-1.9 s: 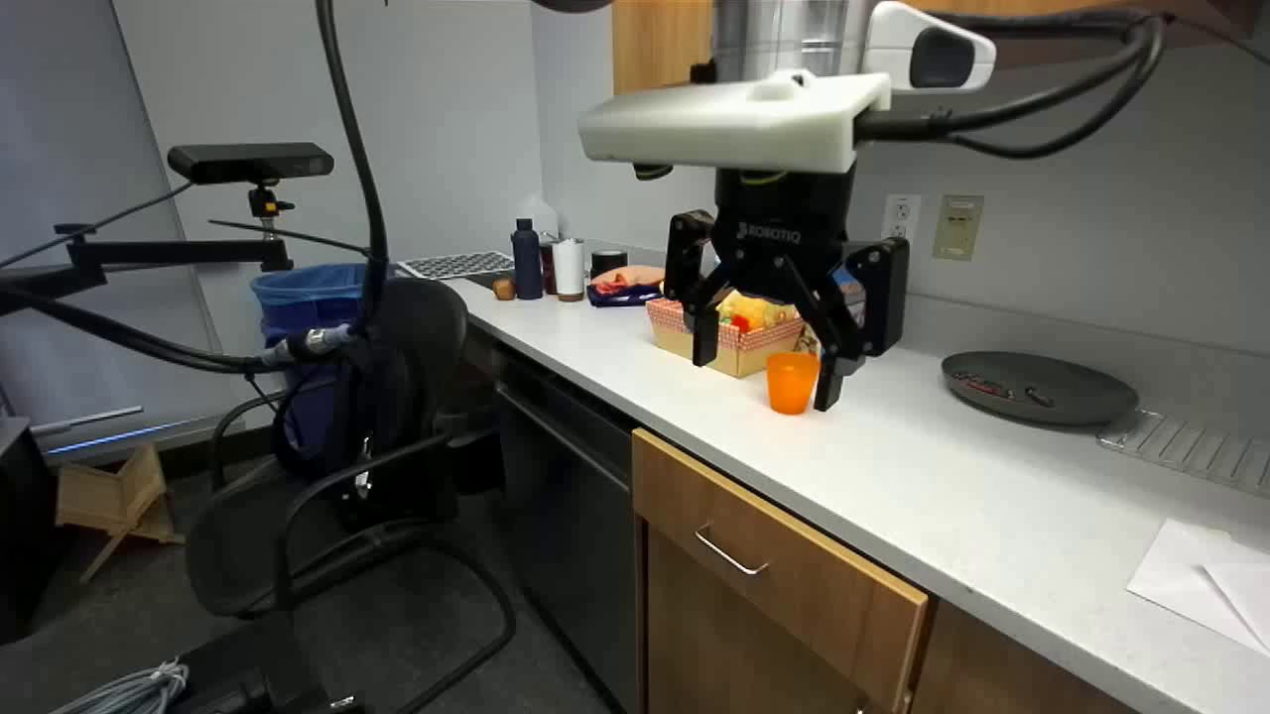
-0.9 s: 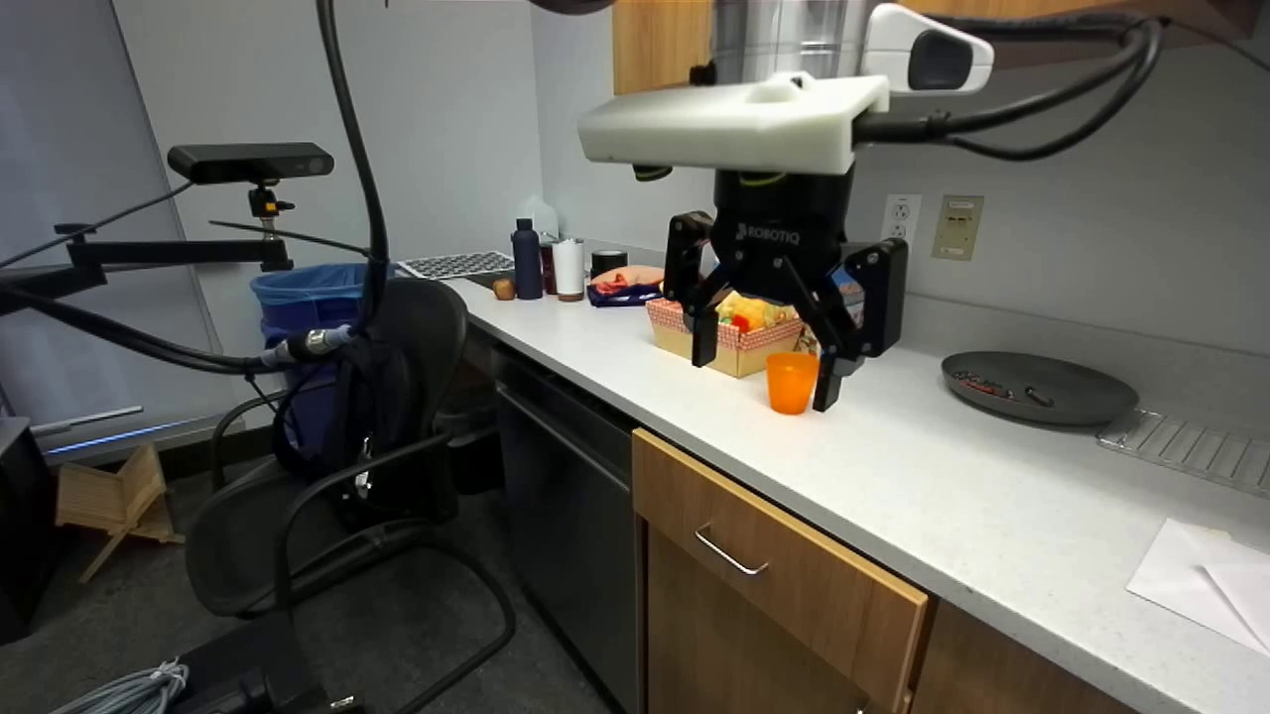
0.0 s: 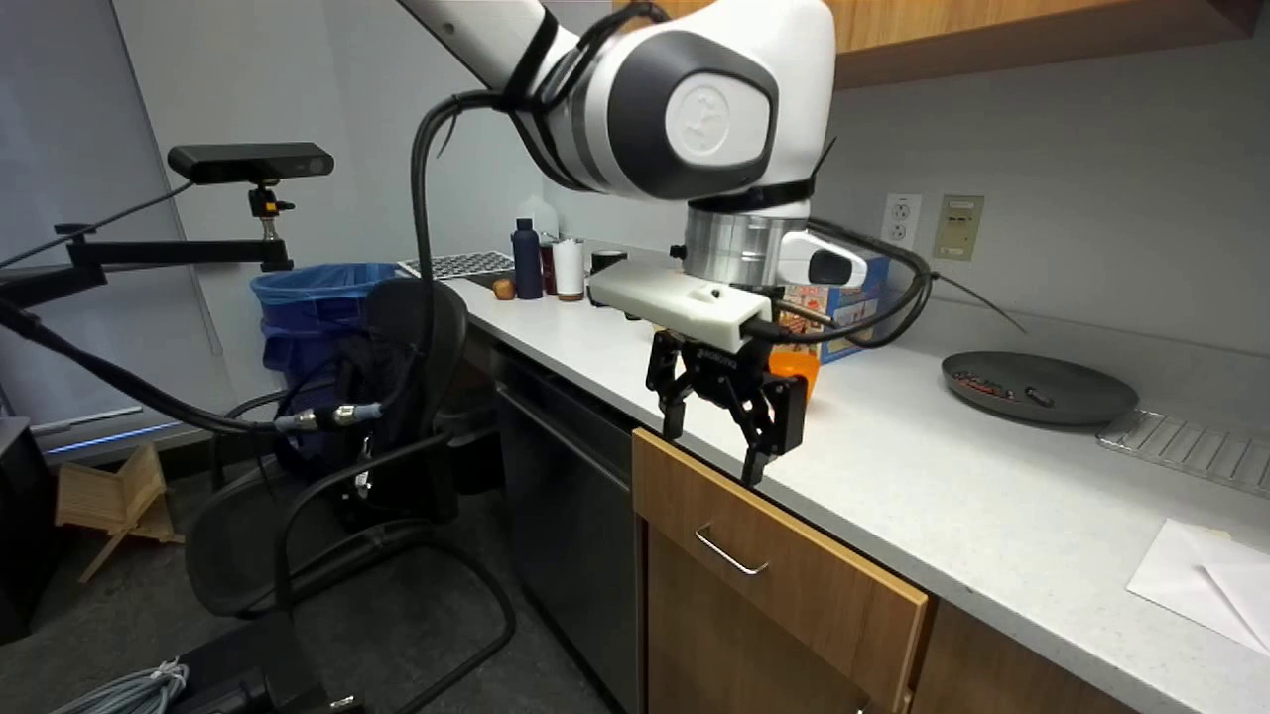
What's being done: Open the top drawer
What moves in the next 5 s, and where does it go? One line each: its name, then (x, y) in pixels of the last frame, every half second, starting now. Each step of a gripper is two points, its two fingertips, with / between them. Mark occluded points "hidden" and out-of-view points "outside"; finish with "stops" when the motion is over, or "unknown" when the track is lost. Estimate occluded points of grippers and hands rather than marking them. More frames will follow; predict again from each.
gripper: (750, 483)/(677, 442) (743, 531)/(692, 484) (756, 552)/(712, 502) (758, 551)/(713, 501) (736, 579)/(697, 525) (718, 586)/(697, 526) (699, 580)/(691, 518) (710, 590)/(706, 525) (733, 633)/(730, 561) (756, 635)/(752, 563) (760, 631)/(756, 559)

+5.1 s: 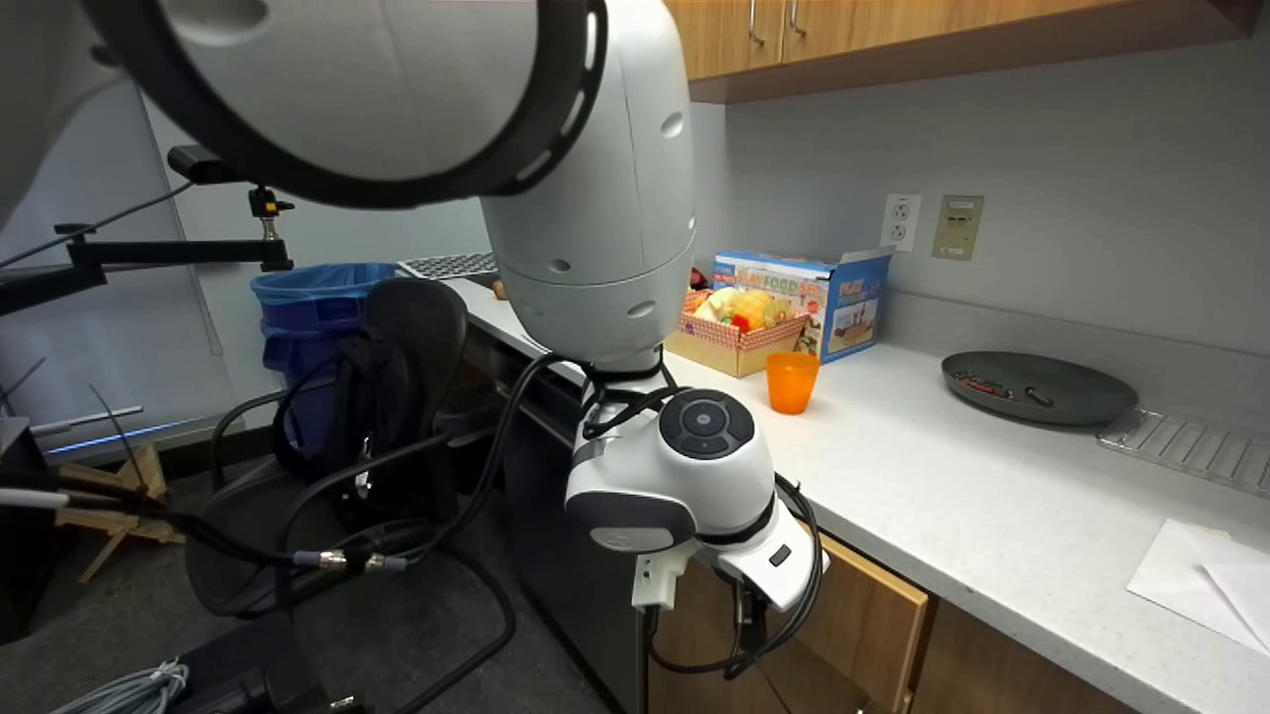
wooden drawer with metal handle: (774, 563) (774, 563) (774, 563) (764, 568) (742, 580) (730, 585) stops
white plate: hidden hidden hidden hidden (818, 577) (804, 587) (804, 587) (804, 587) (804, 587) (804, 587) (792, 594)
gripper: (757, 632)/(754, 560) (754, 635)/(752, 564) (747, 642)/(746, 571) (733, 652)/(733, 579) (689, 666)/(682, 590) (652, 613)/(628, 546) (660, 530)/(627, 476) (729, 490)/(681, 445) (771, 521)/(719, 475) (752, 556)/(710, 507) (722, 573)/(685, 523)

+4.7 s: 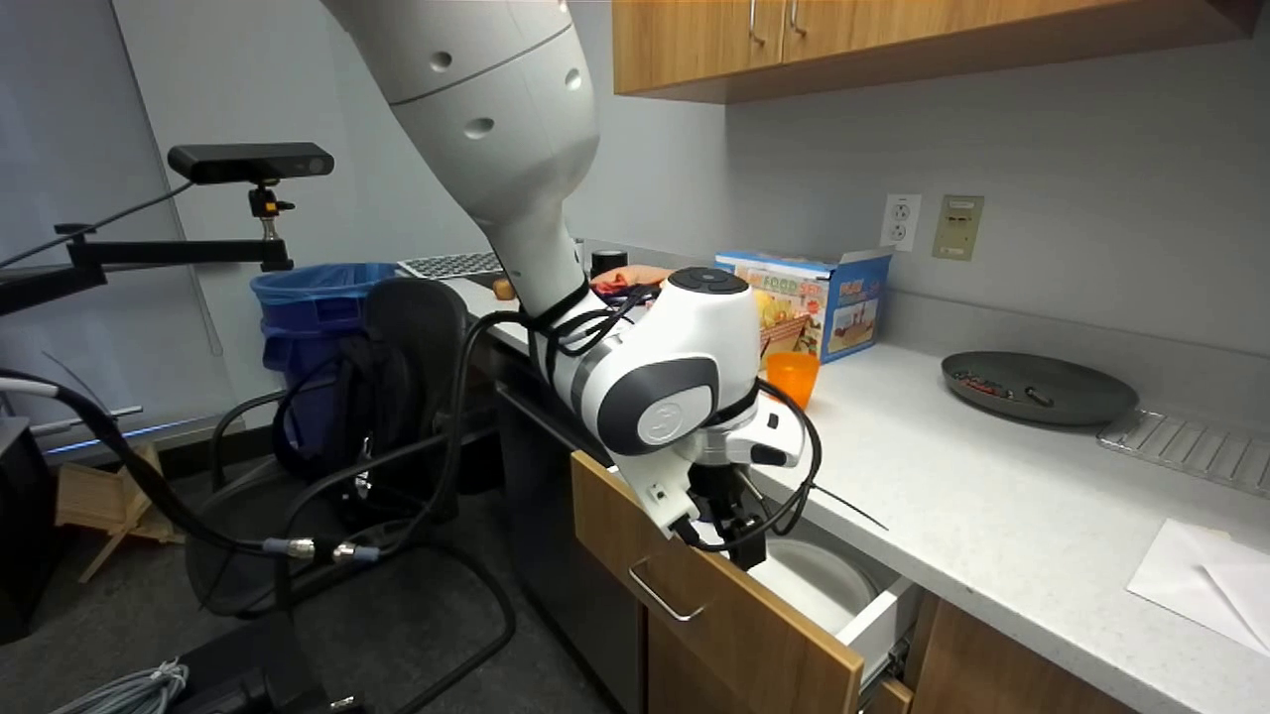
wooden drawer with metal handle: (730, 585) (715, 591) (687, 597) (659, 603) stops
white plate: (804, 587) (781, 600) (726, 638) (673, 674) stops
gripper: (738, 569)/(699, 519) (701, 586)/(665, 535) (634, 641)/(606, 582) (567, 660)/(545, 597) (563, 614)/(537, 562) (604, 512)/(573, 471) (615, 466)/(587, 421) stops

